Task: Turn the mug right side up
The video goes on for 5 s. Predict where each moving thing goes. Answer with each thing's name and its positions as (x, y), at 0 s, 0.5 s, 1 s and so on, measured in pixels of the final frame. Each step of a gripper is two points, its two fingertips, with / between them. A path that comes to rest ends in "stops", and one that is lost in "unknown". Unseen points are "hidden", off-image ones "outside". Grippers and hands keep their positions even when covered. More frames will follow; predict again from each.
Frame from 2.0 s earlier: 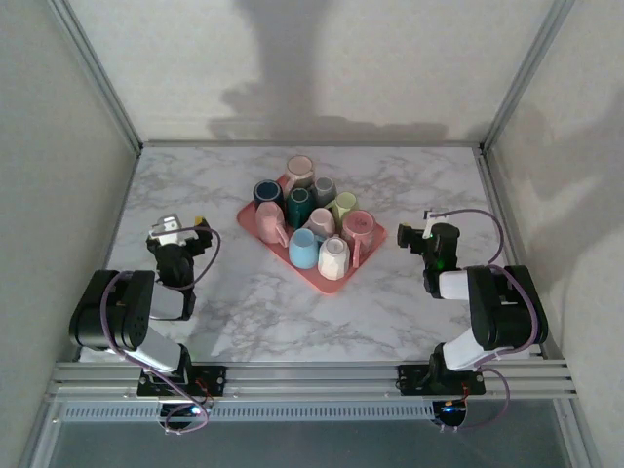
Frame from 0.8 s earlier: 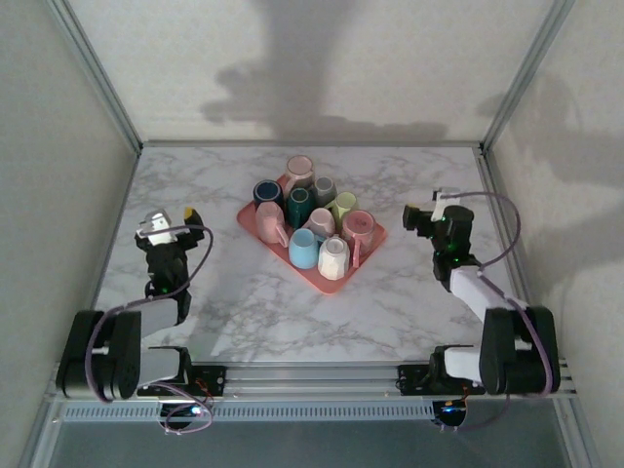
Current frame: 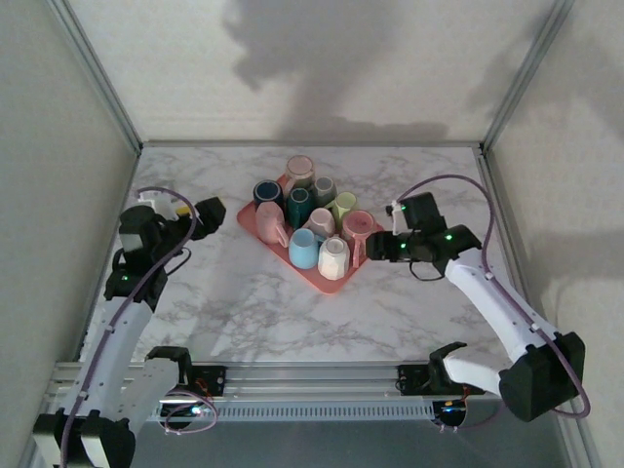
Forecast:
pink patterned mug: (358, 234) (358, 234) (358, 234) (359, 234) (360, 234) (361, 234) hidden hidden (364, 230) (356, 209) (347, 182)
robot's left gripper: (190, 207)/(218, 199) (233, 231)/(251, 226) (237, 234)/(254, 228) (239, 233)/(255, 227) (241, 235)/(257, 228) (241, 234)/(257, 227) (241, 234)/(258, 228) (241, 235)/(258, 229) (241, 233)/(257, 227) (248, 224)/(259, 215) (264, 206)/(266, 195)
robot's right gripper: (370, 248)/(388, 248) (360, 258)/(376, 260) (353, 250)/(367, 253) (353, 248)/(365, 251) (357, 245)/(366, 247) (357, 246)/(367, 248) (359, 247)/(368, 249) (361, 245)/(367, 247) (362, 245)/(368, 246) (372, 226)/(378, 228) (356, 201)/(361, 202)

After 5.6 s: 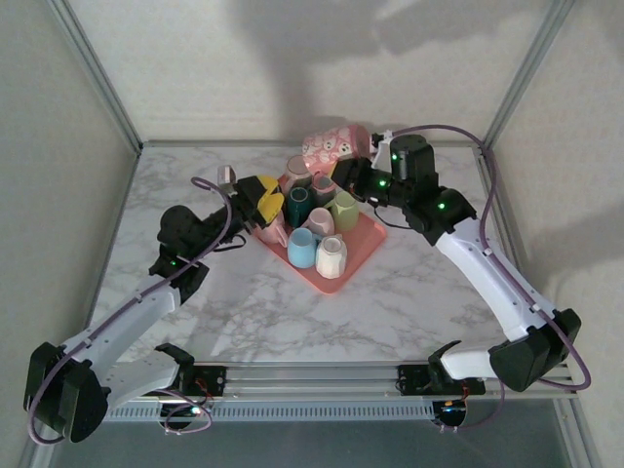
pink patterned mug: (335, 150) (326, 152) (318, 153) (314, 154) (311, 153) (310, 152) (311, 154) (309, 155) (300, 157) (283, 160) (269, 164)
robot's left gripper: (282, 195)/(276, 182) (294, 198)/(291, 184) (297, 185)/(293, 174) (299, 195)/(297, 180) (301, 183)/(295, 172) (301, 181)/(298, 176) (301, 179)/(301, 177) (294, 173)/(293, 170) (291, 171)/(290, 169) (283, 168)/(283, 168) (286, 173)/(287, 173)
robot's right gripper: (331, 172)/(334, 175) (320, 167)/(323, 170) (314, 169)/(316, 173) (312, 169)/(314, 173) (307, 170)/(309, 175) (305, 172)/(307, 176) (307, 171)/(309, 175) (303, 171)/(308, 181) (302, 173)/(308, 184) (299, 175)/(306, 188) (308, 172)/(316, 185)

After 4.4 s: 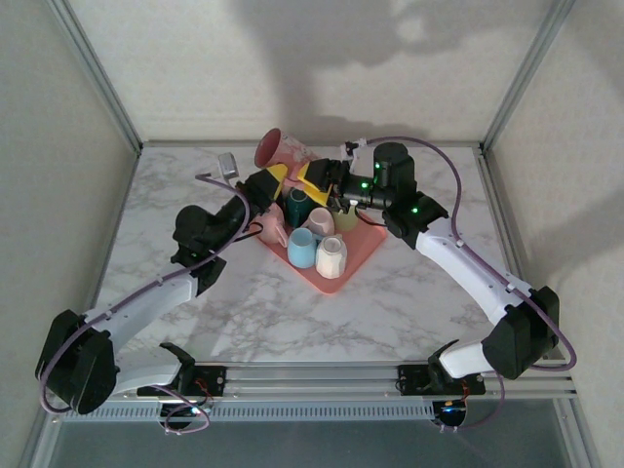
pink patterned mug: (288, 158) (270, 164) (257, 160) (220, 152) (191, 159) (183, 163) (183, 168) (187, 170) stops
robot's left gripper: (284, 168)/(284, 168) (285, 172)/(286, 172) (284, 177)/(286, 178) (236, 161)/(239, 161) (209, 165)/(212, 165) (204, 165)/(206, 165) (202, 171)/(205, 170) (202, 168)/(208, 168) (201, 174)/(208, 173) (198, 179)/(207, 178) (195, 181)/(207, 181)
robot's right gripper: (299, 175)/(306, 188) (305, 172)/(312, 185) (322, 182)/(334, 192) (331, 186)/(345, 195) (328, 191)/(343, 198) (327, 190)/(342, 197) (327, 190)/(342, 196) (329, 188)/(344, 195) (329, 188)/(345, 195) (331, 188)/(349, 195) (351, 206)/(372, 211)

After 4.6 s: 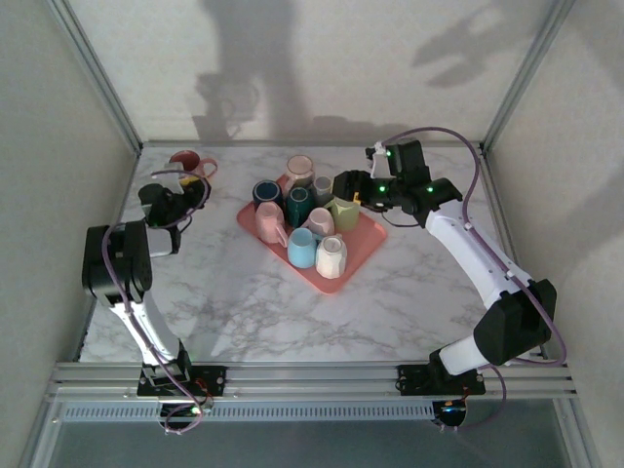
white faceted mug: (331, 256) (331, 256) (331, 256) (331, 256) (331, 257) (336, 257) (346, 254) stops
robot's left gripper: (197, 180)/(207, 179) (197, 182)/(209, 182) (222, 190)/(236, 191) (233, 206)/(246, 206) (232, 212)/(246, 212) stops
robot's right gripper: (333, 189)/(351, 196) (352, 208)/(374, 213) (349, 214)/(372, 223) (320, 237)/(350, 239) (320, 246)/(351, 248) (323, 251)/(348, 248) (337, 253)/(357, 239) (335, 252)/(353, 238) (327, 247)/(352, 233) (335, 222)/(367, 226) (333, 233)/(360, 257)

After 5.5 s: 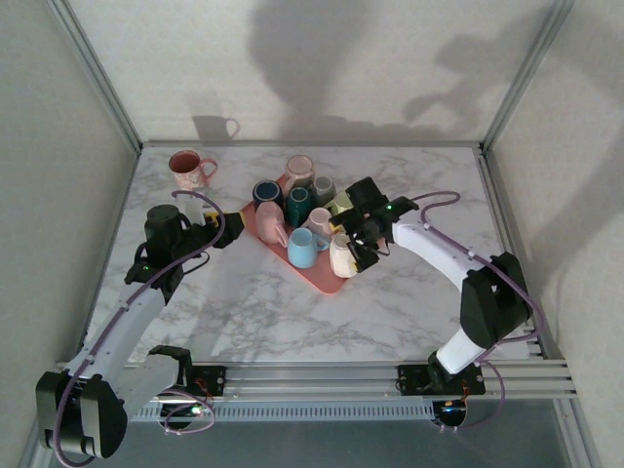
robot's left gripper: (227, 214)/(242, 214) (227, 217)/(242, 218) (225, 217)/(241, 217) (226, 217)/(241, 218) (226, 217)/(241, 217) (226, 219)/(241, 220) (228, 220)/(243, 223) (226, 220)/(242, 222) (230, 225)/(245, 227) (242, 234)/(255, 238) (242, 235)/(255, 238)
robot's right gripper: (336, 231)/(352, 262) (338, 236)/(351, 263) (346, 238)/(363, 259) (340, 236)/(365, 243) (337, 249)/(359, 245) (335, 253)/(357, 245) (333, 234)/(360, 227) (334, 244)/(352, 252) (325, 251)/(338, 260) (325, 258)/(335, 265) (335, 265)/(342, 268)

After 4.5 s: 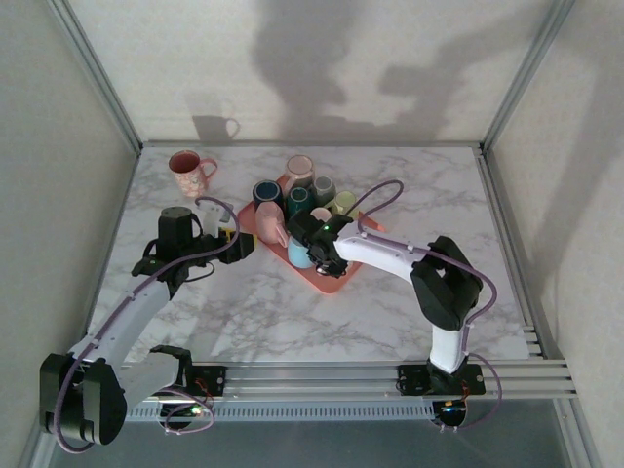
white faceted mug: (337, 254) hidden hidden hidden hidden hidden hidden (348, 201) (331, 177) (323, 169) (319, 166)
robot's left gripper: (242, 234)/(255, 238) (242, 235)/(255, 238) (242, 235)/(255, 238) (241, 236)/(254, 239) (241, 236)/(254, 239) (241, 233)/(254, 233) (250, 220)/(260, 218) (271, 216)/(277, 209) (286, 207)/(285, 196) (299, 207)/(296, 194) (306, 198)/(302, 186)
robot's right gripper: (325, 257)/(335, 265) (335, 265)/(342, 268) (331, 263)/(339, 265) (333, 260)/(342, 262) (337, 259)/(341, 261) (342, 264)/(347, 265) (348, 251)/(353, 252) (346, 225)/(350, 227) (325, 193)/(328, 195) (317, 184)/(319, 187) (315, 182)/(316, 185)

